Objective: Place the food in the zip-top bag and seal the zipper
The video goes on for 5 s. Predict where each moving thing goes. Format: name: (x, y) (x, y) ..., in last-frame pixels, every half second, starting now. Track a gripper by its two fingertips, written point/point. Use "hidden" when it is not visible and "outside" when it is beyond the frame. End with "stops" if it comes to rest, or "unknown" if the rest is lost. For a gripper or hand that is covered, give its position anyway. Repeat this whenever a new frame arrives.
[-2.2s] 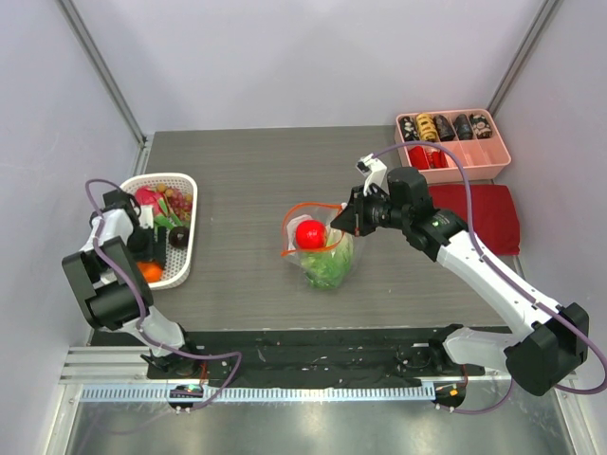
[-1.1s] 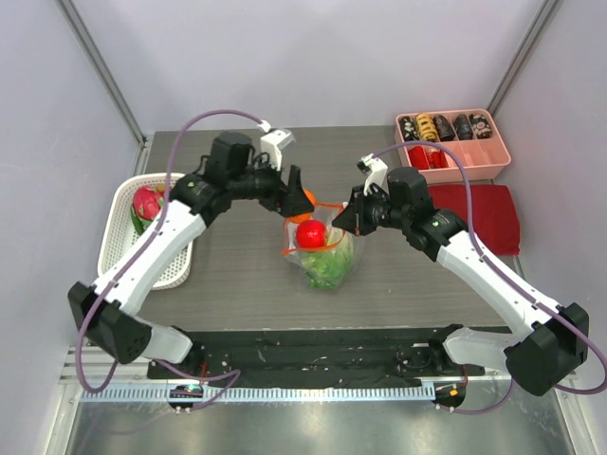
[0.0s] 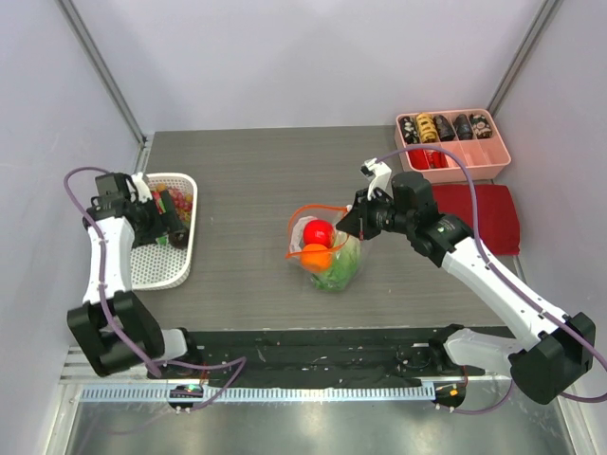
clear zip-top bag with orange zipper: (325, 247) (325, 247) (325, 247) (326, 248) (331, 250) (336, 253) (336, 253) (338, 251) (338, 251) (339, 248) (319, 238)
dark purple round fruit: (179, 237) (178, 237) (180, 222) (218, 196) (300, 206) (334, 217) (336, 230) (341, 234) (342, 234) (344, 235) (339, 246)
red round fruit: (318, 234) (318, 234) (318, 234) (319, 234) (323, 236) (329, 237) (328, 239) (332, 235) (334, 235) (332, 232) (317, 222)
green lettuce: (336, 263) (336, 263) (336, 263) (337, 263) (340, 265) (342, 268) (342, 269) (344, 269) (345, 270) (341, 267) (318, 256)
robot's left gripper: (156, 240)/(184, 228) (158, 243)/(182, 225) (164, 244)/(179, 230) (220, 183)/(238, 179) (308, 206)/(326, 206) (328, 215)/(346, 215) (322, 226)/(350, 223) (278, 207)/(306, 217) (289, 236)/(305, 257) (313, 236)/(313, 236) (292, 232)/(293, 233)
robot's right gripper: (338, 226)/(339, 226) (339, 226)/(339, 226) (339, 226)/(339, 226) (340, 227)/(340, 227) (342, 228)/(342, 228) (344, 229)/(344, 229) (348, 230)/(348, 230) (353, 231)/(353, 231) (354, 232)/(354, 232) (358, 230)/(358, 230) (359, 229)/(371, 225)

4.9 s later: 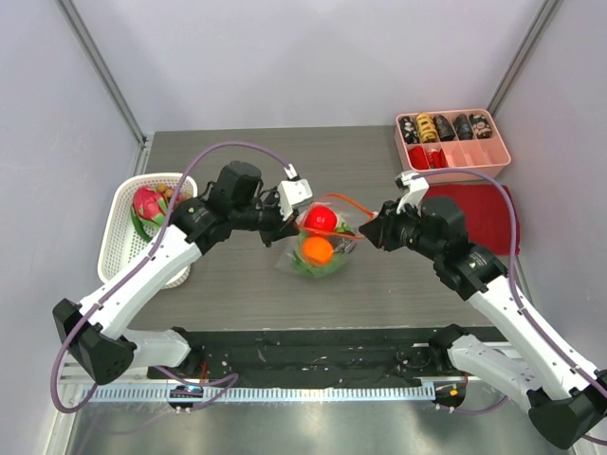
clear zip-top bag with orange zipper: (322, 235) (304, 250) (303, 252) (303, 252) (301, 251) (303, 250) (309, 254) (311, 256) (313, 258) (310, 261) (291, 249)
orange: (317, 250) (293, 261) (293, 262) (293, 262) (292, 263) (288, 262) (290, 264) (292, 264) (294, 263) (292, 262) (277, 258)
dark purple round fruit: (342, 245) (322, 256) (322, 256) (322, 256) (321, 257) (318, 260) (323, 264) (324, 267) (326, 268) (326, 265) (310, 247)
red round fruit: (321, 220) (300, 234) (299, 235) (299, 235) (298, 235) (303, 236) (309, 238) (309, 242) (311, 244) (309, 247) (286, 234)
green lettuce: (322, 254) (299, 269) (298, 270) (298, 270) (298, 271) (305, 272) (314, 274) (315, 276) (316, 277) (313, 276) (297, 265)
robot's left gripper: (298, 230)/(298, 230) (271, 229)/(272, 229) (268, 234)/(269, 234) (268, 232)/(268, 233) (268, 232)/(268, 233) (270, 183)/(279, 216) (329, 221)/(327, 240) (351, 242)/(347, 256) (346, 250)/(346, 251) (322, 239)/(322, 240) (274, 227)/(274, 228)
robot's right gripper: (362, 227)/(367, 226) (368, 257)/(391, 234) (350, 265)/(367, 241) (342, 246)/(353, 232) (345, 238)/(345, 238) (341, 241)/(341, 241) (341, 245)/(341, 245) (342, 248)/(342, 248) (345, 250)/(345, 250) (351, 251)/(351, 251) (357, 253)/(357, 253)

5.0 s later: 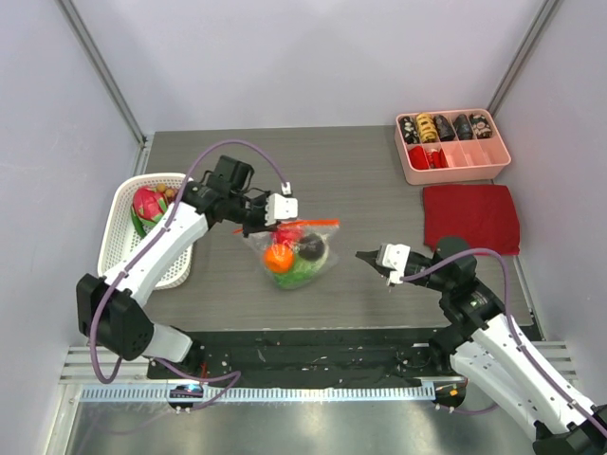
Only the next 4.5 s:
clear zip-top bag with orange zipper: (292, 249) (280, 250) (295, 260) (302, 263) (309, 264) (311, 262) (312, 256) (318, 208) (315, 245) (324, 261)
orange: (278, 258) (269, 260) (285, 268) (294, 271) (299, 273) (303, 273) (305, 266) (314, 221) (309, 265) (309, 275)
dark purple round fruit: (311, 247) (301, 245) (319, 258) (328, 262) (334, 264) (337, 267) (339, 259) (344, 203) hidden hidden
red round fruit: (287, 234) (273, 237) (294, 244) (303, 246) (308, 249) (314, 250) (314, 242) (318, 198) (317, 244) (326, 262)
green lettuce: (299, 265) (280, 266) (295, 275) (303, 278) (309, 279) (313, 278) (315, 273) (327, 220) (321, 235) (328, 242)
robot's left gripper: (278, 228)/(278, 229) (270, 228)/(270, 229) (302, 238)/(302, 239) (307, 238)/(307, 239) (298, 241)/(298, 242) (278, 236)/(278, 237) (258, 216)/(262, 243) (231, 177)/(251, 202) (230, 185)/(251, 209) (229, 201)/(253, 216)
robot's right gripper: (357, 253)/(357, 253) (347, 258)/(354, 234) (326, 252)/(330, 224) (318, 250)/(320, 237) (325, 245)/(325, 245) (330, 247)/(330, 247) (332, 240)/(332, 240) (327, 185)/(327, 184) (331, 271)/(331, 271) (333, 305)/(330, 270)

